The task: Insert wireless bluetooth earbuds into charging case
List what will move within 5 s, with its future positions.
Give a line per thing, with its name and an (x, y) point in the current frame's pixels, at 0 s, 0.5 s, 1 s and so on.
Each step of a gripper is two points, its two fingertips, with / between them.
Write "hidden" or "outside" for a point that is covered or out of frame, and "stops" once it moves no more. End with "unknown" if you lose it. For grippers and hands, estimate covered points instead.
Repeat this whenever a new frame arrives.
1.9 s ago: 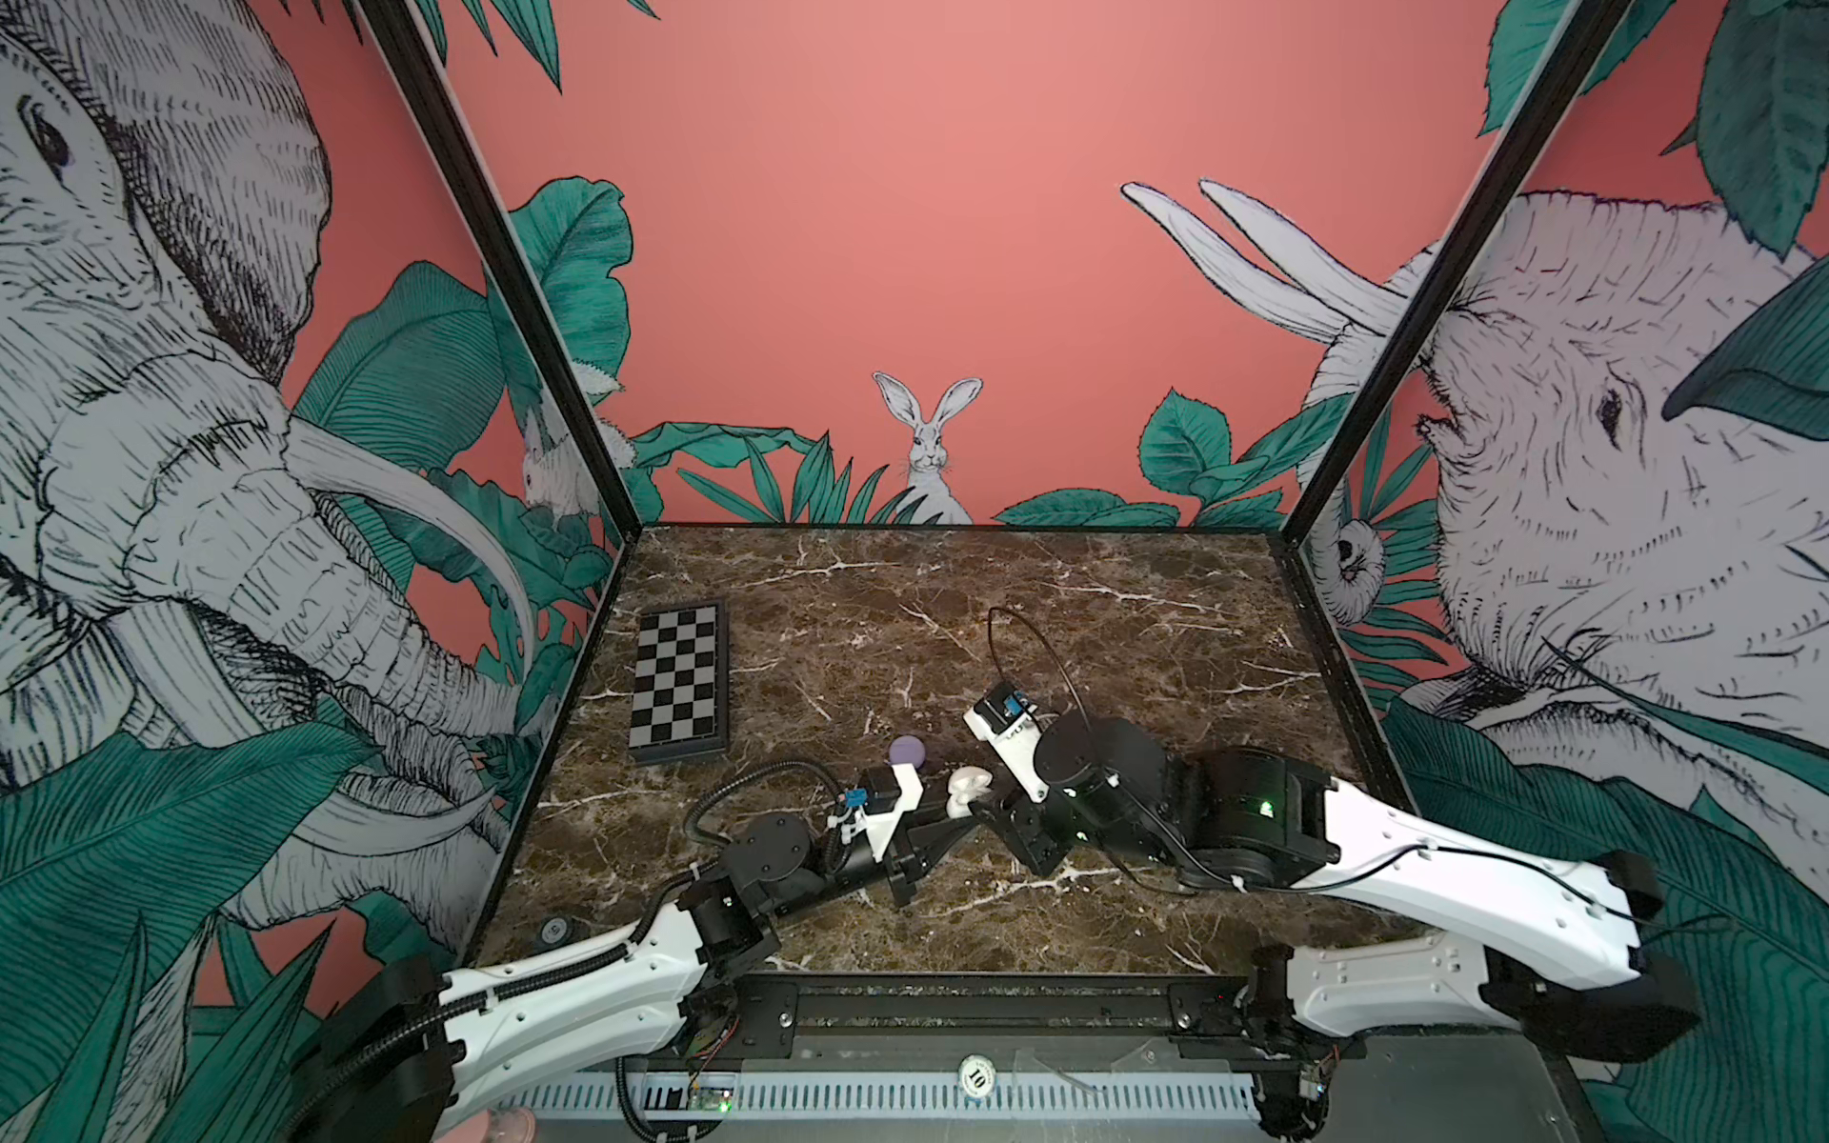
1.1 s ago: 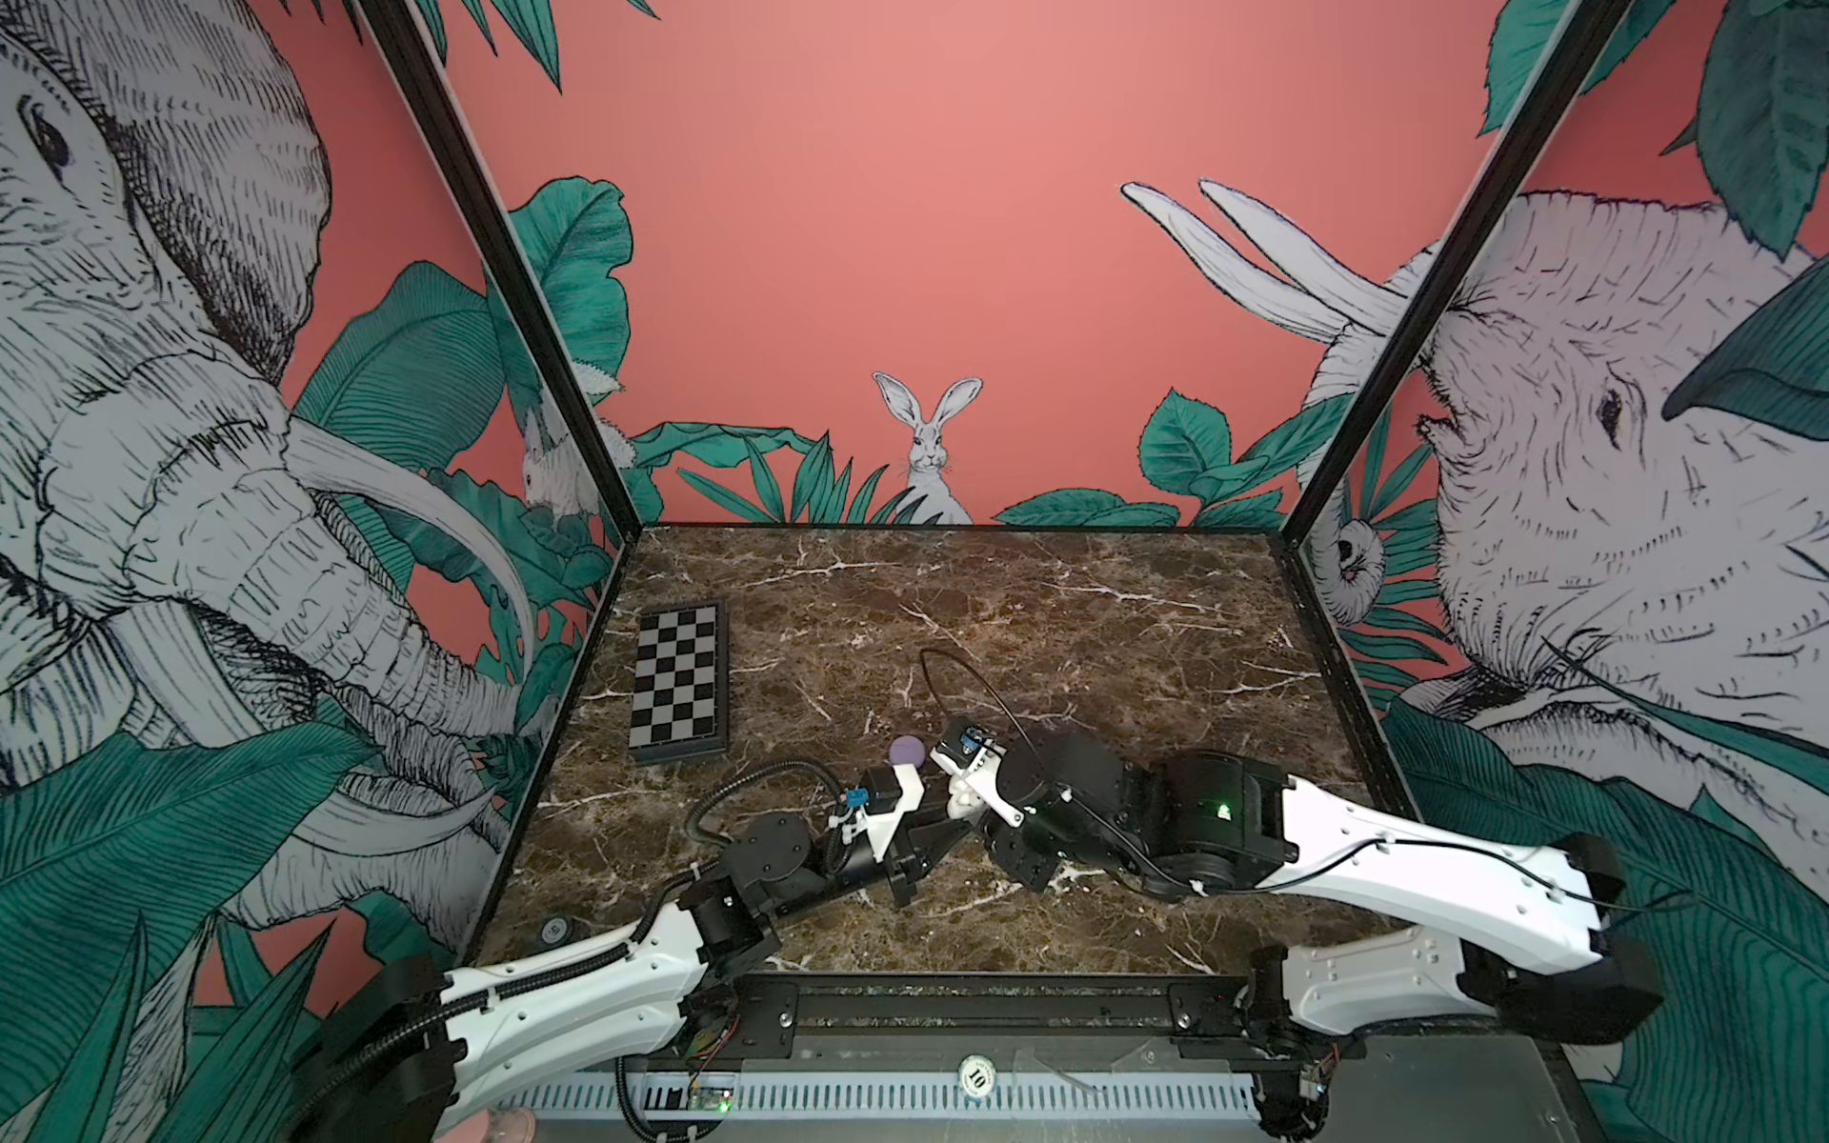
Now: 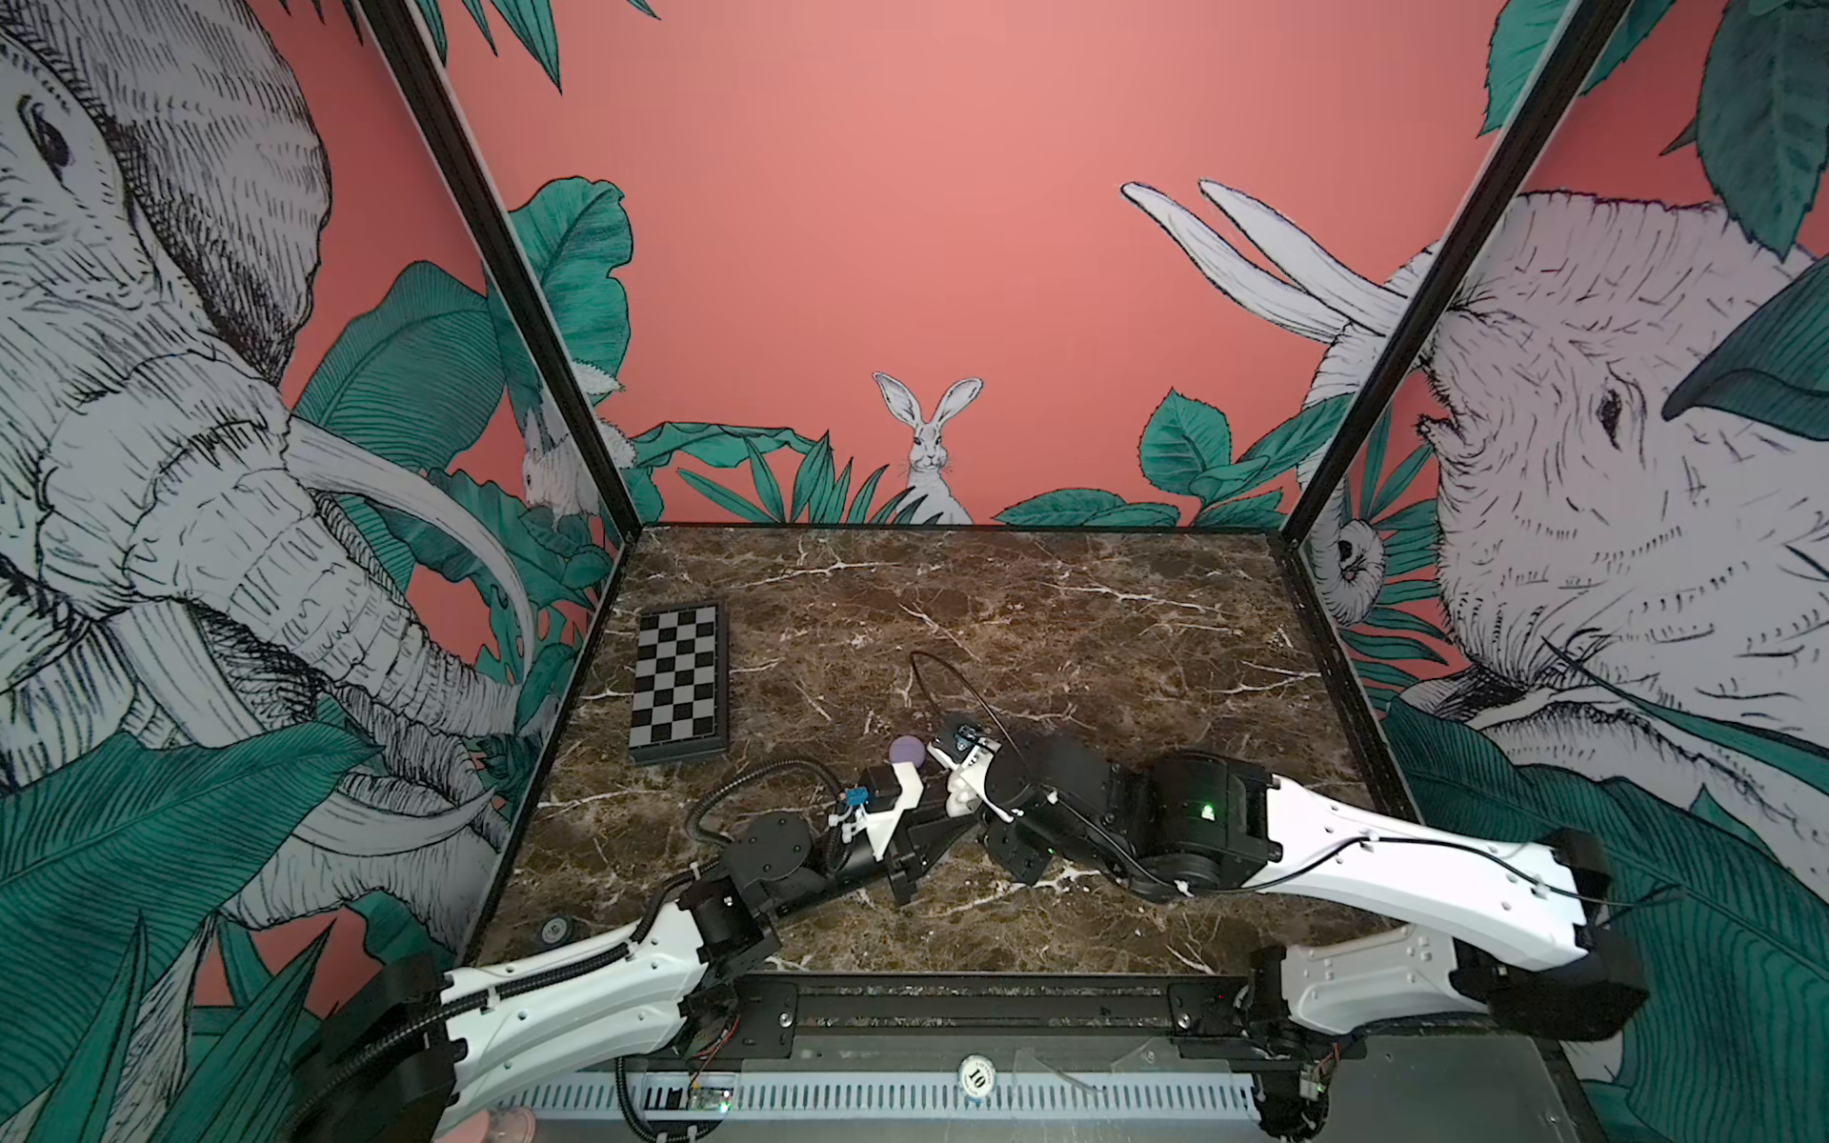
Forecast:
robot's right gripper: (970, 808)/(983, 790) (972, 805)/(982, 791) (976, 804)/(984, 792) (973, 793)/(981, 781) (939, 829)/(946, 816) (936, 814)/(943, 802) (932, 811)/(939, 800) (926, 813)/(933, 803) (933, 809)/(939, 800) stops

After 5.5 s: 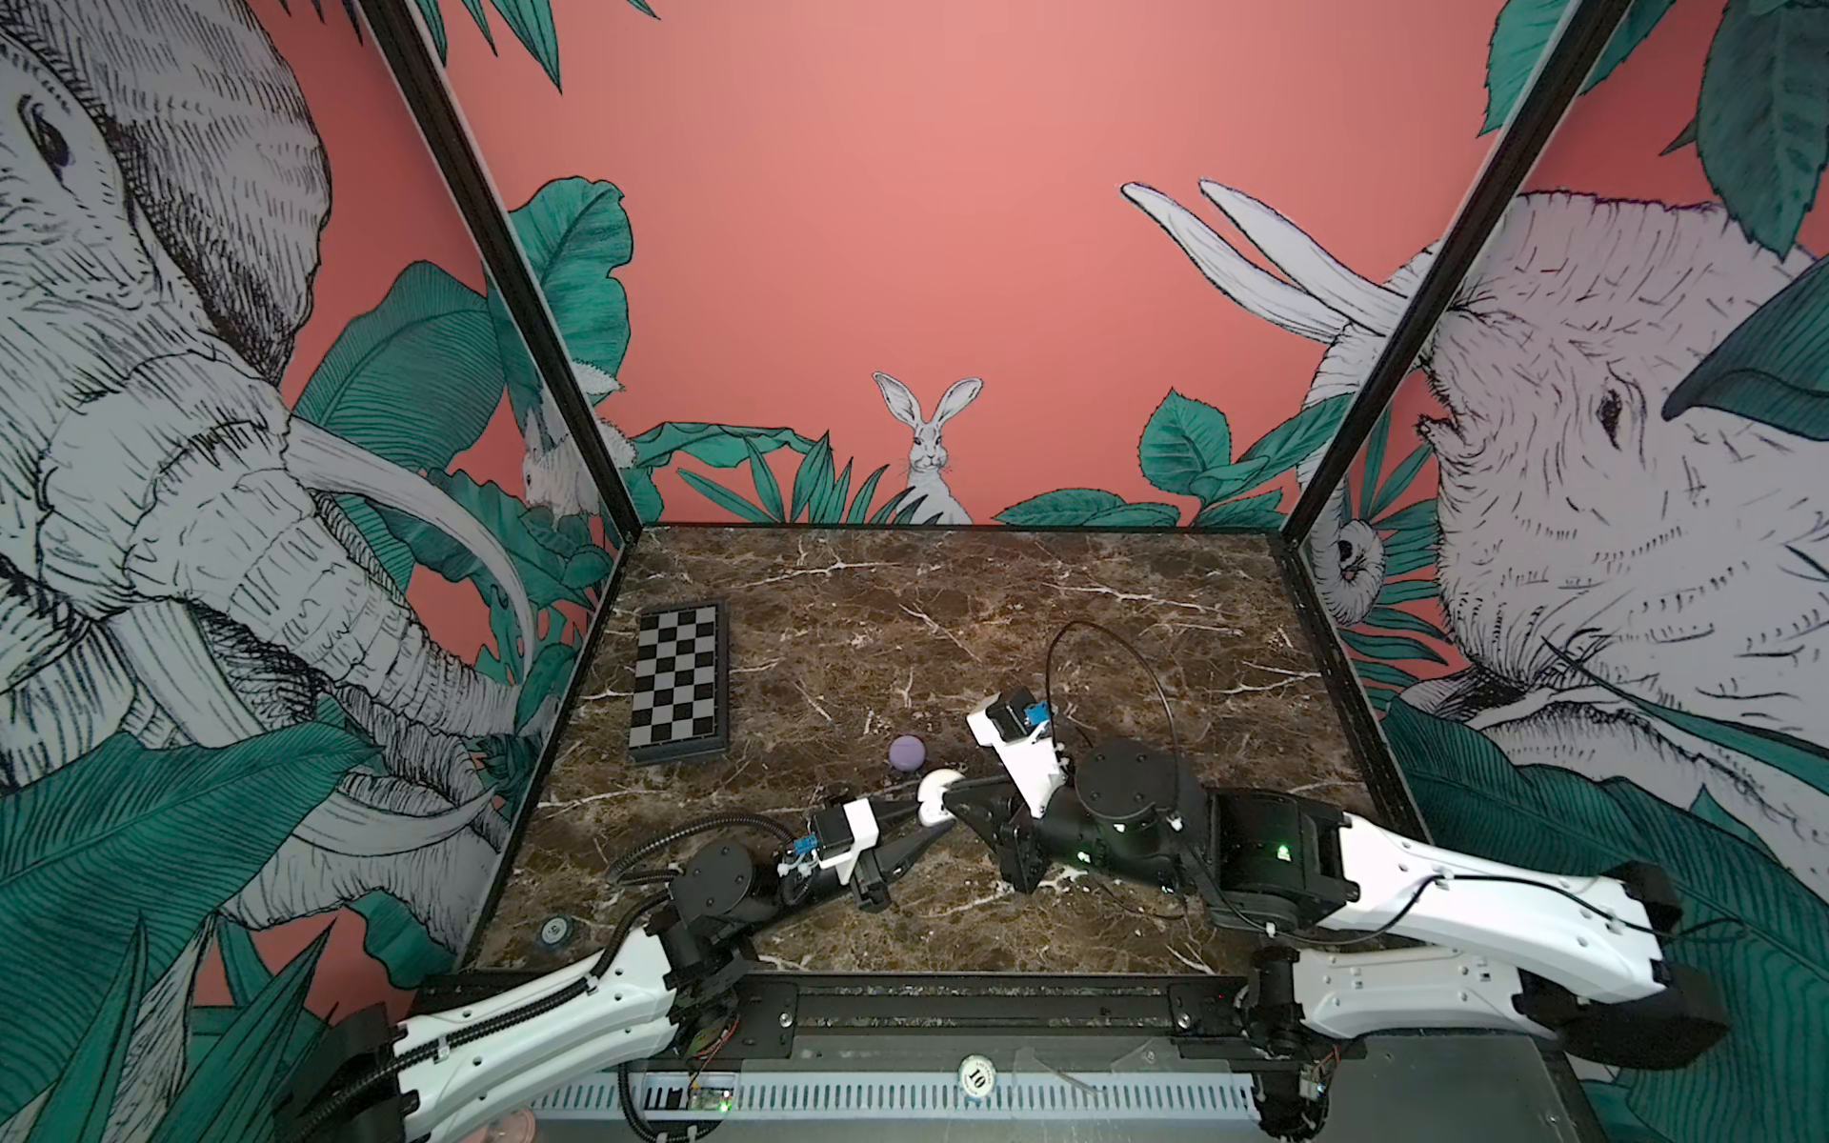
white round charging case: (940, 797) (938, 797) (939, 797) (940, 797) (952, 802) (967, 797) (972, 799) (972, 809) (972, 803) (983, 766) (1012, 760)
robot's left gripper: (946, 801)/(954, 822) (945, 801)/(953, 822) (945, 800)/(953, 821) (945, 801)/(953, 822) (954, 807)/(961, 828) (972, 806)/(978, 826) (973, 805)/(979, 825) (973, 804)/(979, 824) (970, 799)/(977, 817) (978, 772)/(990, 782) (1003, 768)/(1016, 774)
robot's right gripper: (945, 799)/(951, 792) (944, 803)/(957, 787) (930, 817)/(948, 793) (912, 840)/(938, 802) (990, 778)/(1039, 711) (967, 821)/(998, 773) (959, 824)/(989, 780) (965, 840)/(983, 791) (1003, 801)/(1034, 750) (1032, 778)/(1090, 736) (1045, 777)/(1107, 734)

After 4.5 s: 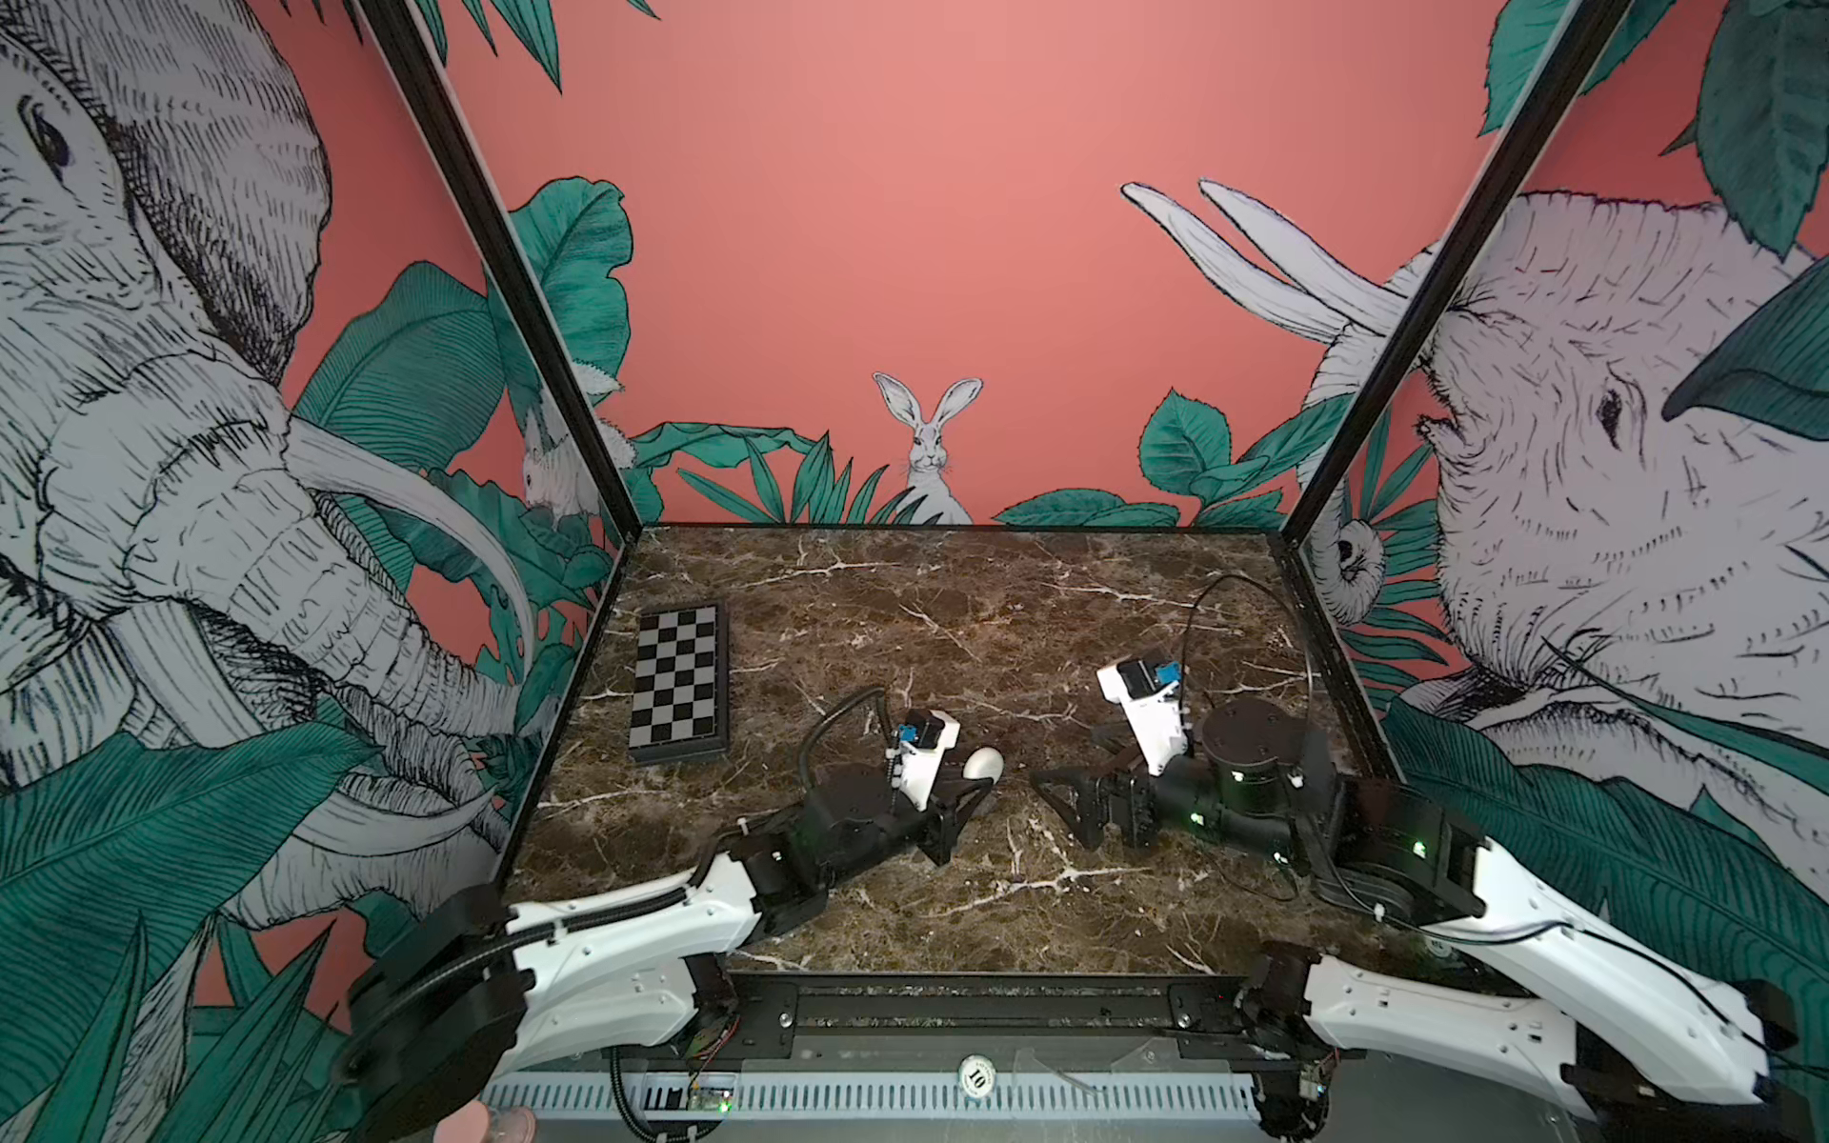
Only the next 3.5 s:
robot's left gripper: (978, 772)/(990, 782) (1003, 768)/(1016, 774) (998, 780)/(1011, 783) (993, 785)/(1006, 786) (985, 790)/(1012, 792) (947, 742)/(1014, 752) (765, 613)/(846, 623) (654, 705)/(729, 695)
robot's right gripper: (1032, 778)/(1090, 736) (1045, 777)/(1107, 734) (1047, 783)/(1108, 740) (1042, 788)/(1103, 746) (1040, 792)/(1100, 750) (1046, 782)/(1109, 741) (1182, 670)/(1263, 660) (1189, 693)/(1261, 694)

